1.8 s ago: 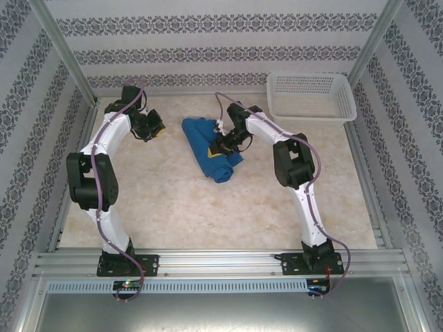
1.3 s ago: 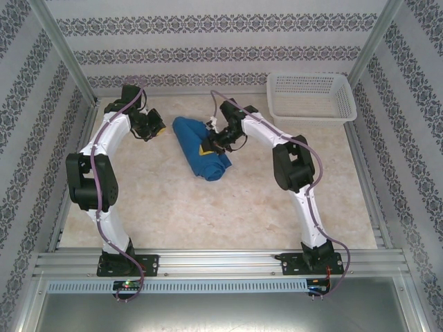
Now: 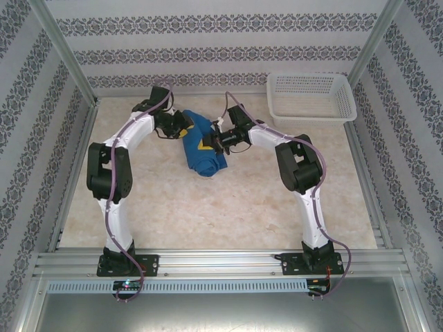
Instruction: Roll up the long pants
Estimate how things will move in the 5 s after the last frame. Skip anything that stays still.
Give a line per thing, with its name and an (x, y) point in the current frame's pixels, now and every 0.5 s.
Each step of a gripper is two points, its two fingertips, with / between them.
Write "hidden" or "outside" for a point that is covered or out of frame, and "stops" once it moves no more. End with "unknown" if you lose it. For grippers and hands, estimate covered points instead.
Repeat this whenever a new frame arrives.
rolled blue pants: (203, 145) (202, 148) (201, 152) (201, 155) (201, 156) (204, 154) (207, 152) (208, 152) (201, 149) (200, 154) (199, 157)
robot's left gripper: (187, 132)/(192, 127) (197, 128)/(202, 124) (197, 134)/(215, 123) (171, 142)/(193, 135) (174, 156)/(192, 144) (189, 158)/(200, 141) (198, 152)/(203, 139) (203, 147)/(205, 143) (198, 137)/(202, 135) (196, 146)/(201, 144) (194, 147)/(199, 146)
robot's right gripper: (200, 149)/(202, 151) (202, 148)/(204, 151) (204, 153)/(206, 156) (198, 157)/(201, 159) (198, 159)/(201, 161) (201, 156)/(203, 158) (201, 154)/(204, 157) (200, 153)/(208, 160) (217, 148)/(227, 148) (212, 152)/(224, 149) (197, 165)/(215, 164)

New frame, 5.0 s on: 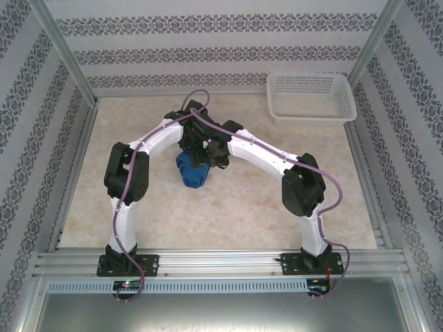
robot's left gripper: (194, 147)/(199, 147) (196, 149)/(201, 148) (199, 149)/(204, 149) (193, 156)/(216, 155) (190, 143)/(215, 141) (143, 120)/(169, 111) (135, 132)/(160, 120) (140, 134)/(164, 122) stops
robot's right gripper: (197, 166)/(215, 164) (206, 161)/(225, 160) (245, 125)/(263, 129) (230, 135)/(247, 141) (227, 132)/(242, 138) (192, 139)/(210, 144) (200, 140)/(220, 142) (193, 153)/(217, 154) (192, 155)/(216, 159) (197, 162)/(208, 164) (200, 162)/(206, 163)

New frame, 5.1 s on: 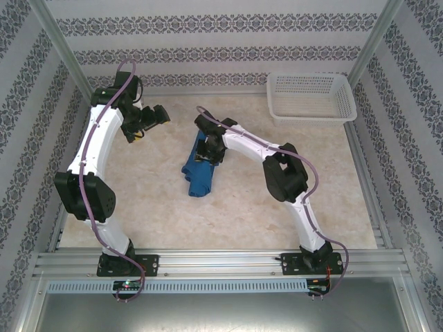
rolled blue pants: (203, 161) (215, 134) (239, 104) (281, 90) (307, 89) (309, 91) (309, 94) (309, 97) stops
robot's left gripper: (142, 136)/(165, 123) (142, 136)/(164, 123) (142, 134)/(164, 121) (141, 125)/(163, 111) (146, 118)/(167, 104) (145, 117)/(165, 103) (146, 119)/(165, 105) (146, 118)/(165, 104) (144, 119)/(164, 106) (118, 132)/(144, 128) (118, 159)/(144, 159)
robot's right gripper: (201, 160)/(207, 162) (213, 134)/(218, 138) (236, 102)/(240, 107) (281, 88)/(283, 94) (306, 85)/(308, 91) (305, 87)/(306, 93) (306, 86)/(308, 92) (307, 84)/(312, 101) (297, 78)/(309, 94) (282, 138)/(309, 140) (301, 152)/(328, 156)

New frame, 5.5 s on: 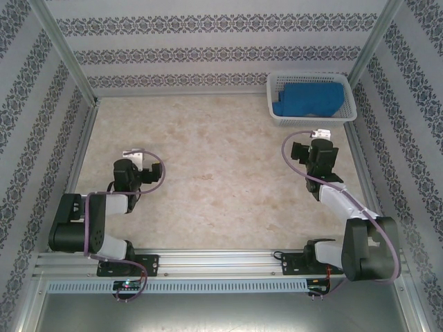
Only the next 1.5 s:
robot's left gripper: (135, 161)/(157, 163) (138, 158)/(161, 161) (135, 153)/(158, 155) (139, 154)/(162, 157)
robot's right gripper: (301, 144)/(326, 148) (291, 152)/(314, 154) (288, 151)/(311, 152) (286, 151)/(309, 151)

